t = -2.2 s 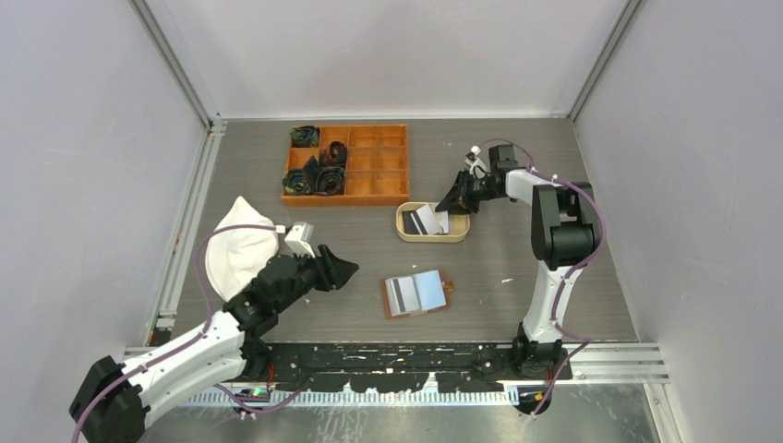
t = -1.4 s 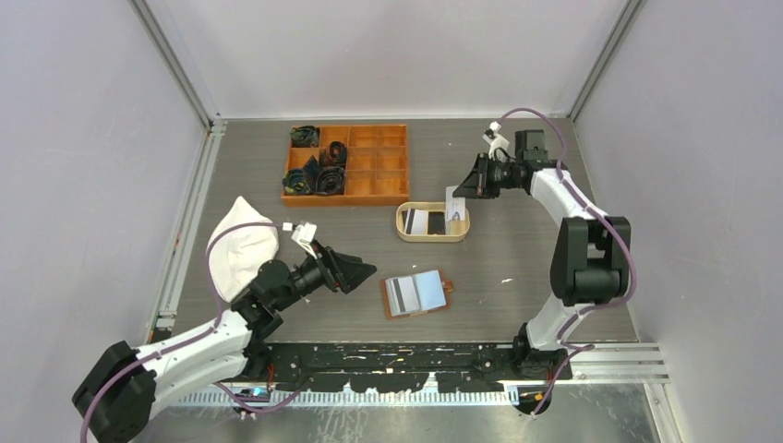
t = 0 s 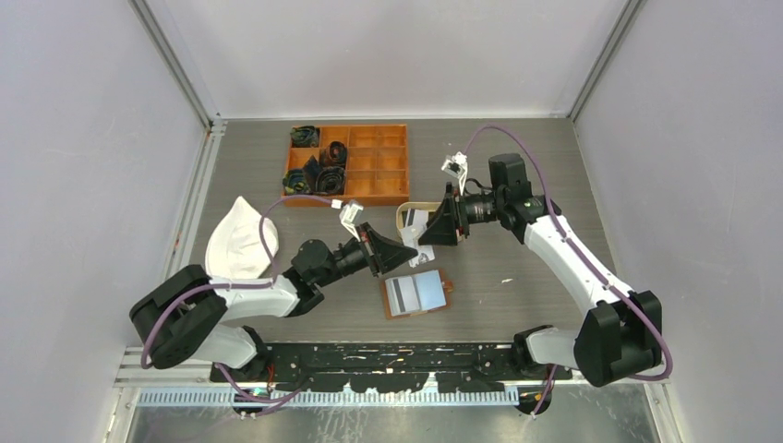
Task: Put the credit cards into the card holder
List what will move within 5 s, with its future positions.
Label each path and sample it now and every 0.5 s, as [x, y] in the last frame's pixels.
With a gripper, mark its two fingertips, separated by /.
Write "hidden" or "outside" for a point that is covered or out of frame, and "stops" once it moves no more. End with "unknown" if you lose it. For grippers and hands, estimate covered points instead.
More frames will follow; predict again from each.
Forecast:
white credit card: [418, 247] [412, 251] [407, 256] [408, 264] [402, 278] [399, 287] [401, 289] [404, 291] stops
robot's left gripper: [416, 249]/[416, 249] [404, 254]/[404, 255] [400, 250]/[403, 256] [404, 257]/[405, 258] [393, 270]/[393, 270] [393, 279]/[394, 279] [399, 278]/[400, 278] [398, 279]/[399, 279] [398, 280]/[398, 280] [401, 280]/[401, 280] [404, 283]/[405, 283]
robot's right gripper: [419, 241]/[421, 230] [414, 260]/[413, 254] [415, 269]/[415, 269] [416, 276]/[416, 276] [436, 289]/[431, 267] [456, 304]/[446, 281] [452, 306]/[441, 287] [451, 307]/[441, 291] stops

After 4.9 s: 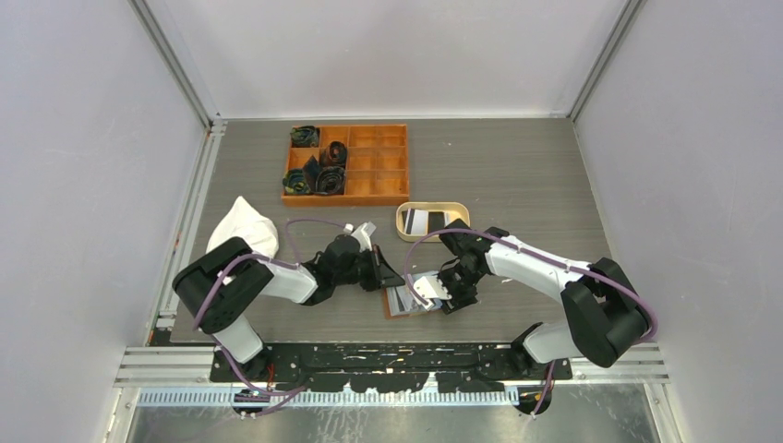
white credit card: [409, 292] [412, 292] [416, 291] [418, 291] [420, 291] stops
robot's right gripper: [451, 309]/[441, 295] [451, 309]/[441, 295] [451, 310]/[441, 295] [451, 310]/[441, 296] [450, 311]/[440, 296] [423, 308]/[421, 306] [401, 300]/[401, 300] [407, 294]/[407, 294] [419, 292]/[419, 291] [424, 290]/[424, 289] [433, 277]/[433, 274]

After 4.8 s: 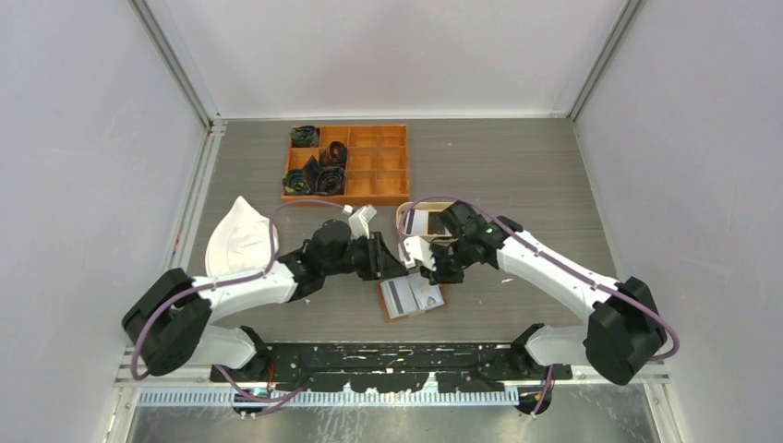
white credit card: [425, 291] [425, 291] [425, 290] [425, 290] [425, 290] [426, 290] [425, 290] [420, 292] [411, 294] [402, 296] [397, 297]
robot's left gripper: [402, 272]/[407, 271] [374, 272]/[390, 276] [351, 277]/[371, 279] [351, 281]/[370, 280] [365, 291]/[378, 290] [374, 288]/[386, 288] [392, 288]/[402, 289] [392, 291]/[400, 292] [394, 293]/[408, 296] [390, 292]/[405, 296] [369, 293]/[384, 295]
robot's right gripper: [430, 283]/[430, 281] [434, 277]/[434, 271] [435, 278]/[437, 273] [438, 277]/[442, 273] [435, 279]/[439, 277] [430, 282]/[435, 280] [428, 283]/[433, 282] [423, 284]/[426, 283] [413, 283]/[416, 284] [398, 281]/[402, 283] [395, 284]/[397, 285]

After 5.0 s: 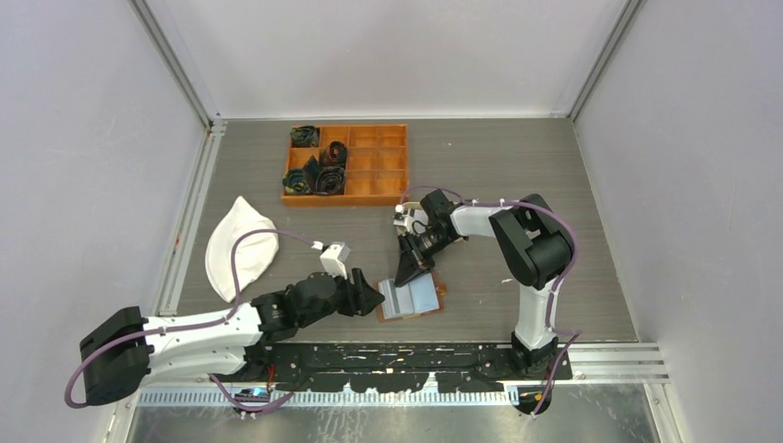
beige oval card tray: [432, 221] [432, 221] [432, 221] [432, 221] [432, 221] [432, 221] [426, 224] [420, 226] stops
robot's left gripper: [369, 293]/[383, 296] [381, 297]/[391, 300] [369, 277]/[387, 284] [343, 259]/[371, 272] [330, 258]/[360, 269] stops
robot's right gripper: [396, 285]/[398, 285] [396, 285]/[398, 285] [420, 235]/[433, 221] [419, 206]/[438, 201] [423, 213]/[442, 214] [422, 215]/[447, 216] [414, 214]/[436, 217] [409, 210]/[426, 217] [409, 207]/[423, 216] [409, 205]/[418, 212] [408, 213]/[418, 218]

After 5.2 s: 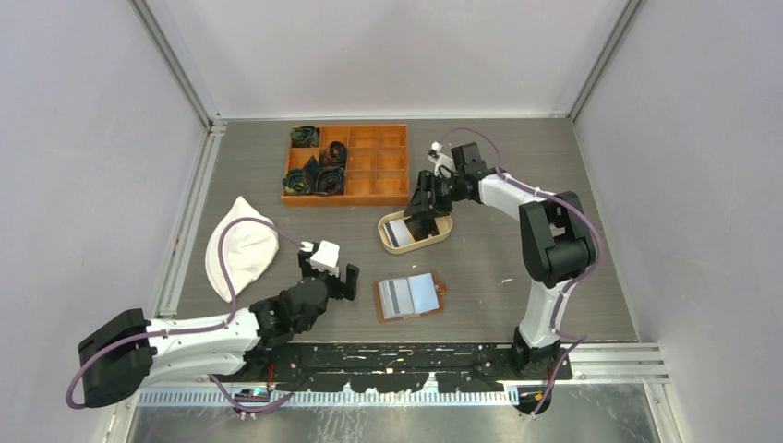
beige oval card tray: [415, 229] [415, 229] [412, 230] [407, 232] [400, 234] stops
robot's right gripper: [404, 215]/[416, 217] [398, 229]/[410, 230] [389, 227]/[399, 231] [387, 227]/[392, 229] [384, 234]/[389, 237] [375, 233]/[379, 236] [375, 242]/[380, 243] [378, 245]/[379, 245] [386, 236]/[389, 237] [387, 234]/[390, 236] [392, 230]/[395, 231]

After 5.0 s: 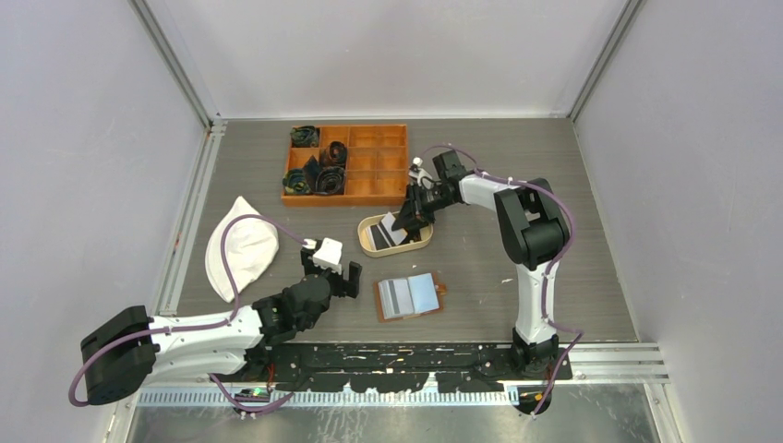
orange credit card with black stripe: hidden hidden [403, 230] [404, 229] [404, 227] [409, 222] [411, 224] [406, 225] [400, 230] [396, 238] [394, 243]
robot's left gripper: [331, 255]/[361, 265] [331, 255]/[361, 265] [331, 255]/[361, 265] [331, 255]/[361, 265] [331, 255]/[361, 265] [332, 254]/[362, 265] [353, 259]/[376, 272] [372, 259]/[387, 275] [372, 253]/[384, 269] [375, 249]/[386, 260] [388, 246]/[388, 247]
robot's right gripper: [392, 230]/[395, 231] [391, 236]/[394, 237] [396, 231]/[399, 233] [399, 229]/[401, 230] [403, 230]/[403, 231] [412, 223]/[413, 223] [419, 224]/[419, 224] [413, 226]/[413, 226] [407, 232]/[407, 232] [401, 242]/[401, 242] [402, 252]/[402, 246]

